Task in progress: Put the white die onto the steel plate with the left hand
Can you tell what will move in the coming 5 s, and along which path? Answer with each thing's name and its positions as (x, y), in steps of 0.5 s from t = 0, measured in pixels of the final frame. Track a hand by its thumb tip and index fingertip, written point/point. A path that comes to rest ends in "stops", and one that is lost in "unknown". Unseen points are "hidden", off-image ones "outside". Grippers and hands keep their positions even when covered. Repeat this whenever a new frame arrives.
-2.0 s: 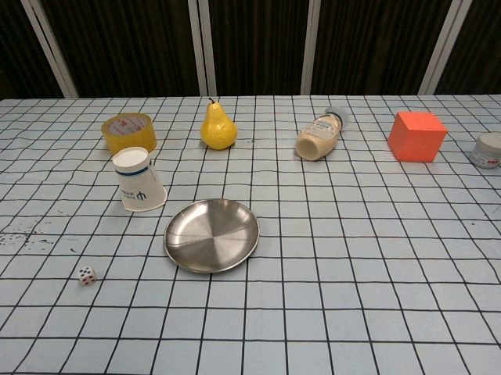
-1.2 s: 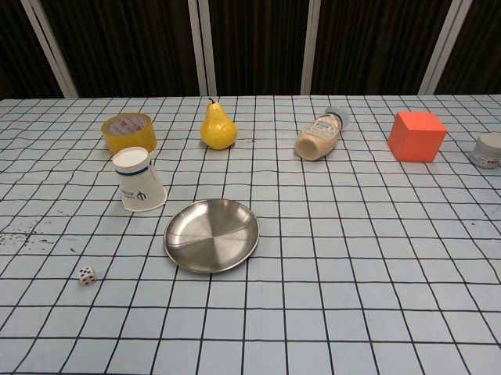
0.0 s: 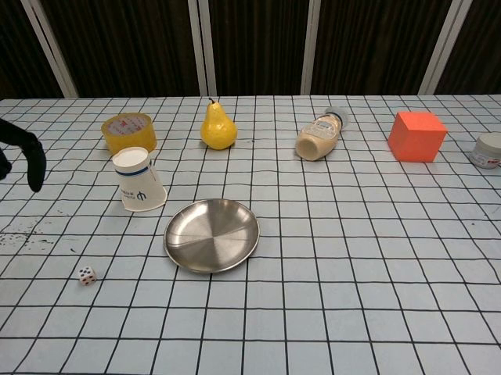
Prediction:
white die: (87, 276) (87, 276) (87, 276) (87, 276) (87, 276) (87, 276) (88, 275) (90, 273) (87, 270) (114, 237) (186, 223)
left hand: (0, 223)/(35, 190) (20, 266)/(61, 233) (67, 266)/(95, 241) (64, 280)/(104, 248) (75, 290)/(106, 262) (75, 286)/(101, 263) (79, 283)/(100, 265) (84, 280)/(99, 267) (82, 277)/(96, 264) (110, 244)/(123, 230) (183, 230)/(194, 217)

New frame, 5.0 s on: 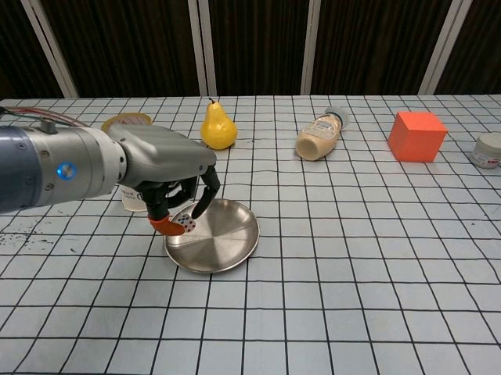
white die: (186, 223) (206, 233) (217, 233) stops
left hand: (183, 230)/(194, 217) (205, 240)/(214, 227) (208, 227)/(220, 211) (181, 210)/(210, 175) (94, 142)/(128, 98) (61, 140)/(91, 94) (109, 176)/(136, 139) (128, 180)/(153, 144) (129, 176)/(154, 145) (124, 174)/(145, 149) (121, 177)/(142, 152)

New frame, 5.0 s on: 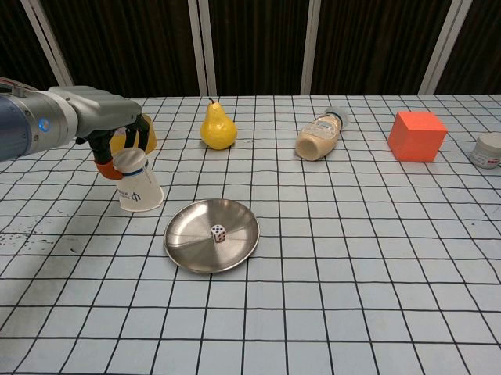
white paper cup: (136, 180) (149, 170) (179, 143) (202, 184) (204, 206) (204, 204) (222, 210) (229, 214) (226, 217) (222, 217) (220, 216)
left hand: (121, 177)/(142, 152) (133, 165)/(152, 138) (159, 135)/(179, 103) (184, 174)/(208, 144) (191, 197)/(214, 167) (192, 198)/(214, 168) (209, 205)/(231, 175) (216, 210)/(238, 179) (214, 213)/(235, 182) (209, 214)/(231, 183) (207, 212)/(229, 182)

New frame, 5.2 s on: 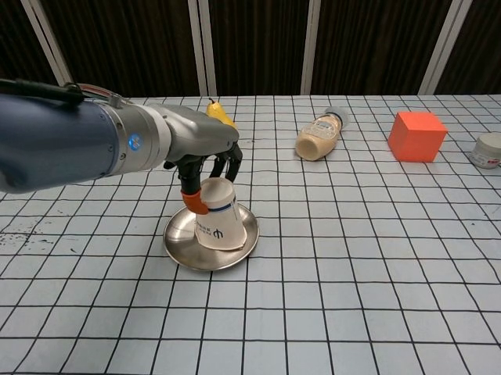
white paper cup: (219, 215) (230, 228) (234, 232) (231, 232) (217, 224) (230, 223) (232, 218) (170, 141) (82, 141) (89, 178) (96, 186)
round steel plate: (211, 234) (219, 242) (222, 246) (228, 252) (220, 248) stops
left hand: (207, 212)/(229, 181) (222, 225)/(242, 192) (221, 228)/(242, 195) (219, 227)/(239, 195) (207, 221)/(229, 189) (220, 220)/(242, 188) (219, 215)/(241, 182) (154, 135)/(176, 100) (65, 136)/(87, 106) (76, 176)/(95, 148) (54, 173)/(89, 130)

